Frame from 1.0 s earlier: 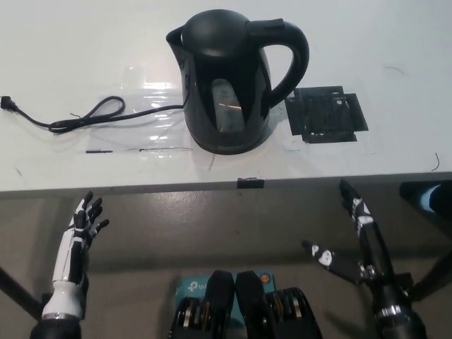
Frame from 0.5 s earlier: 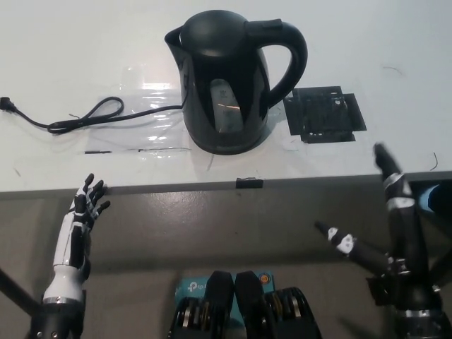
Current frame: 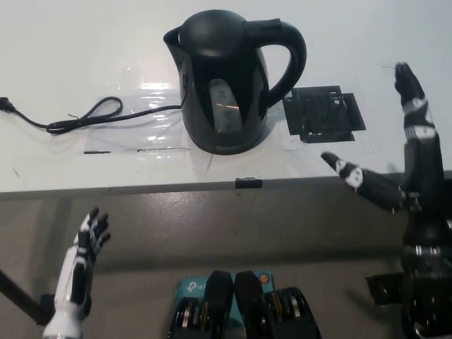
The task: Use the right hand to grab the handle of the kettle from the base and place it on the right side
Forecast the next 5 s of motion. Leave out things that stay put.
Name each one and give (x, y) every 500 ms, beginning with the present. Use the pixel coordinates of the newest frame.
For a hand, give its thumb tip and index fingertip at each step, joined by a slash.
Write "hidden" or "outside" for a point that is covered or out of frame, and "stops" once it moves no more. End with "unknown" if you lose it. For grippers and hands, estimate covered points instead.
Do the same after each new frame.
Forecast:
black electric kettle: (232, 78) (232, 78) (232, 78) (232, 78) (232, 78) (231, 77) (231, 76) (235, 71) (244, 47) (279, 26) (339, 18)
left hand: (84, 232)/(96, 209) (87, 263)/(100, 239) (86, 262)/(100, 238) (87, 258)/(101, 234) (88, 254)/(102, 229) (87, 250)/(102, 225) (86, 245)/(101, 220) (85, 243)/(100, 218) (85, 239)/(100, 214) stops
right hand: (323, 155)/(403, 64) (295, 92)/(357, 1) (287, 60)/(342, 0) (282, 52)/(332, 0) (277, 51)/(322, 0) (267, 50)/(311, 0) (268, 48)/(302, 3) (283, 41)/(289, 11) (291, 22)/(298, 2) (325, 6)/(333, 0) (387, 5)/(396, 0)

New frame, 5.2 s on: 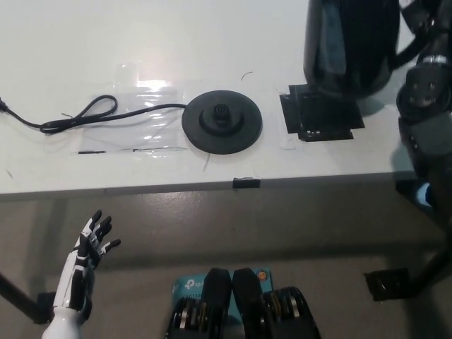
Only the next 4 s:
black electric kettle: (359, 16) (342, 42) (333, 52) (332, 61) stops
right hand: (408, 5)/(417, 0) (388, 25)/(399, 1) (378, 38)/(394, 8) (378, 56)/(415, 9) (391, 48)/(435, 1) (405, 92)/(451, 42) (373, 215)/(429, 148) (336, 278)/(381, 203) (328, 291)/(366, 218)

